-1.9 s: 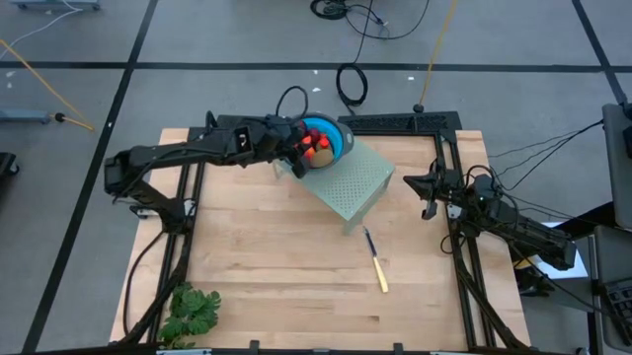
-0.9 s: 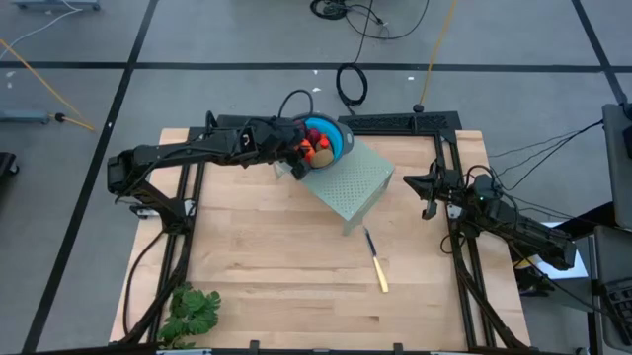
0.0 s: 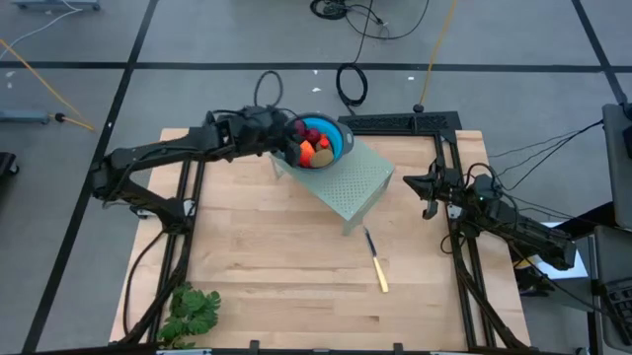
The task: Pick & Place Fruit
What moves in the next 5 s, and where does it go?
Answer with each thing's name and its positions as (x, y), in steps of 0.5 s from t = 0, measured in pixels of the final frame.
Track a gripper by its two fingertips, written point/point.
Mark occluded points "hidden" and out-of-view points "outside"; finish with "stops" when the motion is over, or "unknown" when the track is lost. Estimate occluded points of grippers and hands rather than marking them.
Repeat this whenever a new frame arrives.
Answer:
robot's left gripper: (298, 130)/(306, 137) (287, 130)/(293, 139) (292, 145)/(296, 154) (295, 152)/(297, 162) (296, 161)/(297, 172) (276, 170)/(276, 182) (255, 180)/(254, 191) (241, 185)/(240, 197) (238, 192)/(237, 202) stops
robot's right gripper: (404, 178)/(404, 178) (403, 179)/(403, 179) (403, 179)/(403, 179) (403, 179)/(403, 179) (402, 182)/(402, 182) (402, 182)/(402, 182) (402, 182)/(402, 182) (402, 181)/(402, 181) (407, 176)/(407, 176) (401, 178)/(401, 178) (390, 204)/(390, 204)

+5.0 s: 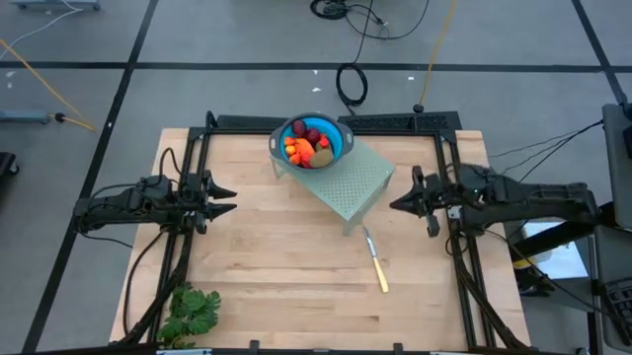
robot's right gripper: (390, 204)/(390, 204) (384, 235)/(384, 235) (380, 254)/(380, 254) (375, 265)/(375, 265) (372, 269)/(372, 269) (379, 271)/(379, 271) (390, 277)/(390, 277) (393, 277)/(396, 275) (391, 278)/(400, 272) (390, 279)/(401, 271) (383, 273)/(395, 267)

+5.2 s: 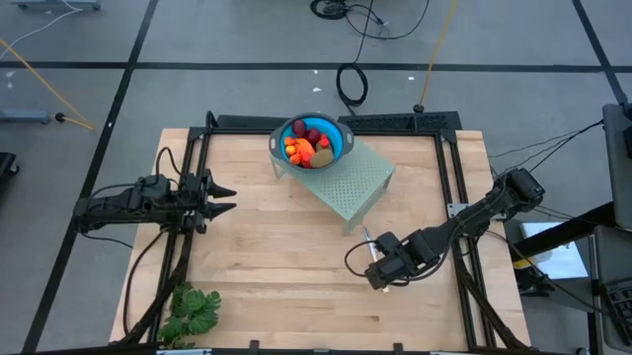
knife with cream handle: (376, 260) (376, 260) (376, 260) (375, 260) (376, 261) (378, 262) (381, 263) (390, 265) (404, 268) (405, 256) (398, 237)
robot's right gripper: (383, 273)/(394, 267) (378, 276)/(389, 271) (376, 276)/(387, 272) (372, 278)/(382, 274) (376, 276)/(383, 273) (379, 275)/(383, 273) (381, 277)/(385, 276) (392, 282)/(396, 281) (408, 284)/(412, 283) (409, 275)/(412, 275) (399, 255)/(401, 254)

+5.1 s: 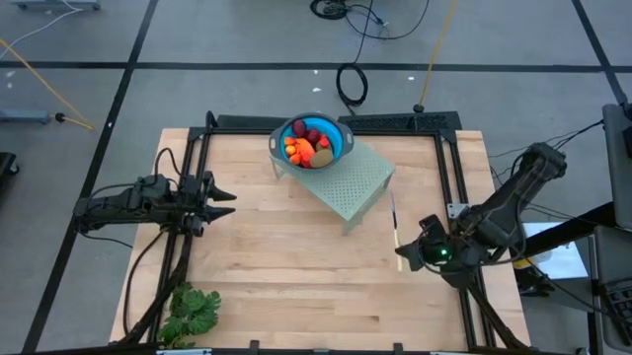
knife with cream handle: (396, 233) (390, 226) (391, 219) (390, 208) (375, 193) (361, 180) (361, 180) (361, 179) (362, 178) (363, 177) (365, 172)
robot's left gripper: (237, 199)/(235, 210) (237, 199)/(235, 210) (237, 199)/(235, 209) (237, 199)/(235, 209) (237, 199)/(235, 209) (237, 199)/(235, 209) (234, 179)/(234, 188) (232, 175)/(231, 182) (255, 182)/(254, 190) (280, 183)/(282, 193) (307, 187)/(311, 199)
robot's right gripper: (397, 251)/(399, 249) (392, 241)/(394, 238) (392, 238)/(393, 234) (386, 225)/(388, 224) (370, 204)/(372, 205) (353, 193)/(355, 196) (352, 191)/(354, 193) (353, 191)/(354, 193) (354, 191)/(355, 193) (355, 190)/(357, 192) (356, 188)/(358, 189)

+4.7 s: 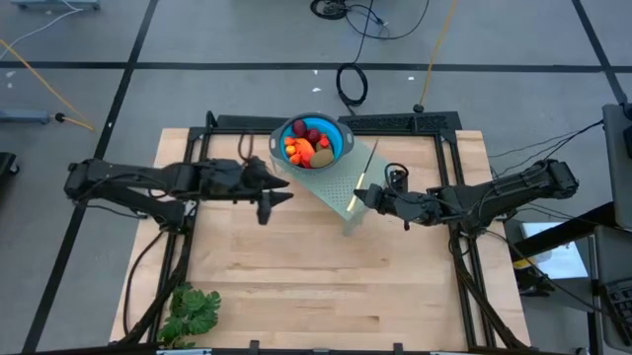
knife with cream handle: (363, 177) (365, 170) (369, 162) (370, 159) (368, 156) (362, 155) stops
robot's left gripper: (290, 184)/(293, 194) (312, 187)/(316, 199) (329, 190)/(335, 202) (338, 187)/(344, 199) (342, 185)/(349, 197) (343, 185)/(349, 197) (341, 184)/(348, 196) (341, 184)/(347, 196) (344, 183)/(349, 195) (345, 185)/(348, 192) (346, 189)/(347, 192)
robot's right gripper: (355, 190)/(357, 192) (356, 187)/(359, 187) (361, 179)/(363, 179) (361, 176)/(364, 176) (360, 173)/(363, 172) (349, 174)/(351, 174) (347, 179)/(350, 178) stops

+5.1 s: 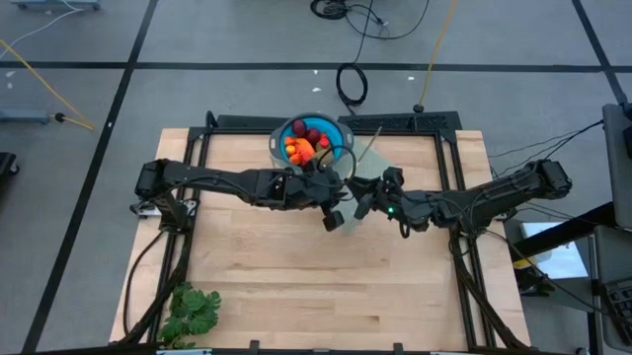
knife with cream handle: (360, 159) (355, 156) (344, 151) (348, 158) (349, 171) (352, 182) (358, 189) (357, 185) (355, 183) (352, 183) (350, 181)
robot's left gripper: (346, 189)/(347, 191) (341, 189)/(343, 191) (331, 177)/(332, 180) (333, 194)/(334, 196) (332, 208)/(333, 209) (332, 217)/(333, 219) (342, 218)/(343, 220) (344, 219)/(345, 220) (340, 219)/(341, 220) (337, 215)/(339, 216) (337, 214)/(338, 214)
robot's right gripper: (346, 179)/(348, 177) (345, 182)/(350, 179) (349, 188)/(355, 183) (366, 197)/(369, 194) (379, 202)/(379, 201) (383, 213)/(383, 213) (390, 229)/(390, 229) (394, 235)/(394, 235) stops

